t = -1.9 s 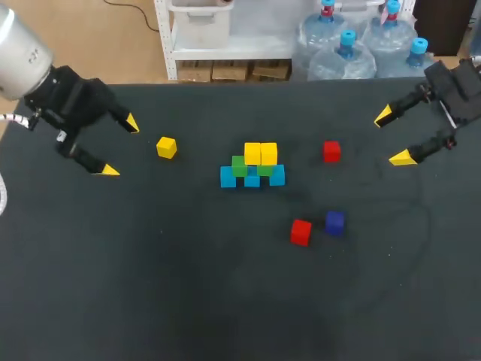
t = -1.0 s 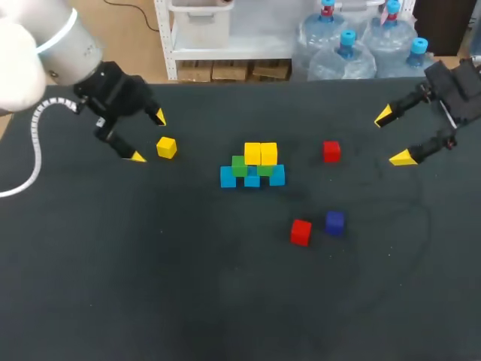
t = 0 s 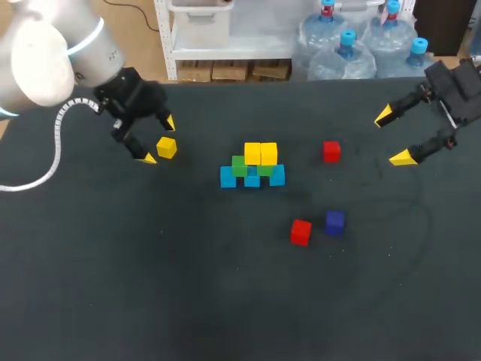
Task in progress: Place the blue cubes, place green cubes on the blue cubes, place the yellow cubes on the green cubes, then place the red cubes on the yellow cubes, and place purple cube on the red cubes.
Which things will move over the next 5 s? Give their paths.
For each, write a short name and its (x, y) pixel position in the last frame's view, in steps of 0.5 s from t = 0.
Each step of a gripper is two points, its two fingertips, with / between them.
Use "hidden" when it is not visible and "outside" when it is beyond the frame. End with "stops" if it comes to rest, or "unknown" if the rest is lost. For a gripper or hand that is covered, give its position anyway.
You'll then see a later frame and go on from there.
yellow cube: (167, 147) (167, 147) (169, 145) (171, 142) (171, 143) (174, 144) (184, 148) (197, 151) (211, 152) (219, 151) (226, 151)
robot's left gripper: (171, 130)/(153, 160) (175, 128)/(158, 157) (171, 136)/(163, 149) (171, 135)/(166, 144) (171, 130)/(168, 140) (169, 138)/(168, 149) (179, 142)/(179, 154) (193, 142)/(192, 155) (210, 144)/(209, 157) (218, 143)/(218, 156) (224, 143)/(223, 155)

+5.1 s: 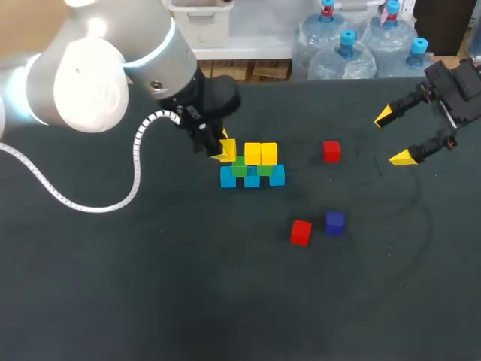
robot's left gripper: (224, 143)/(223, 155) (225, 143)/(225, 155) (226, 144)/(225, 156) (229, 144)/(228, 156) (231, 144)/(230, 156) (231, 145)/(230, 156) (232, 144)/(231, 156) (234, 144)/(233, 156) (234, 145)/(233, 157) (233, 146)/(232, 158) (234, 137)/(232, 167)

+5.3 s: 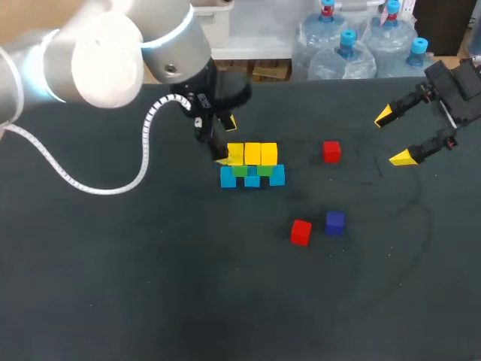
robot's left gripper: (232, 128)/(229, 161) (214, 143)/(213, 152) (216, 156)/(216, 156) (220, 155)/(220, 155) (223, 154)/(223, 154) (222, 154)/(222, 154) (214, 147)/(214, 147) (189, 140)/(188, 146) (154, 125)/(146, 160) (127, 128)/(119, 167) (116, 129)/(109, 167)

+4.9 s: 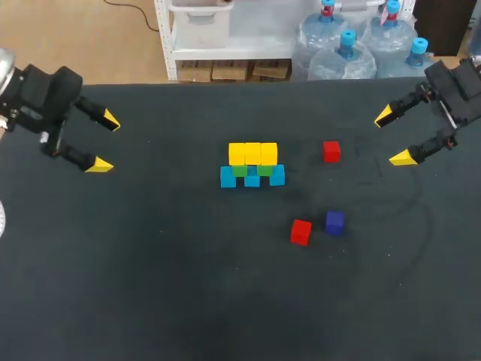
red cube: (331, 152) (331, 152) (331, 152) (331, 152) (331, 152) (333, 150) (335, 137) (320, 113) (291, 121) (273, 132) (264, 138)
robot's right gripper: (391, 160)/(378, 125) (390, 155)/(377, 119) (358, 156)/(354, 121) (345, 160)/(342, 127) (336, 158)/(334, 140) (334, 156)/(333, 145) (341, 140)/(340, 129) (323, 118)/(323, 105) (294, 124)/(294, 112) (273, 136)/(273, 123) (267, 144)/(266, 132)

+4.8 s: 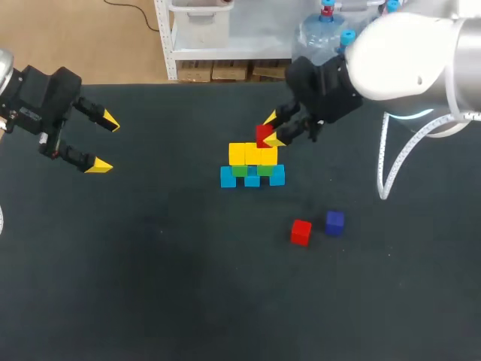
robot's right gripper: (268, 141)/(267, 129) (267, 146)/(266, 134) (265, 147)/(265, 135) (264, 146)/(264, 134) (265, 146)/(265, 134) (265, 146)/(265, 135) (265, 147)/(264, 133) (265, 146)/(264, 125) (292, 141)/(288, 105) (340, 140)/(335, 103) (375, 146)/(364, 108)

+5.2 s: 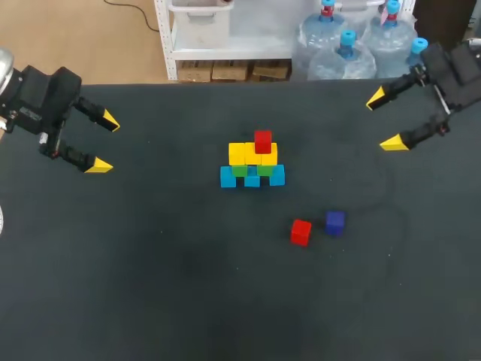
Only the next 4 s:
robot's left gripper: (116, 129)/(109, 167) (125, 135)/(113, 175) (147, 151)/(130, 190) (180, 174)/(170, 218) (224, 192)/(216, 240) (262, 197)/(247, 241) (280, 205)/(268, 249) (300, 210)/(284, 252) (303, 209)/(290, 249)

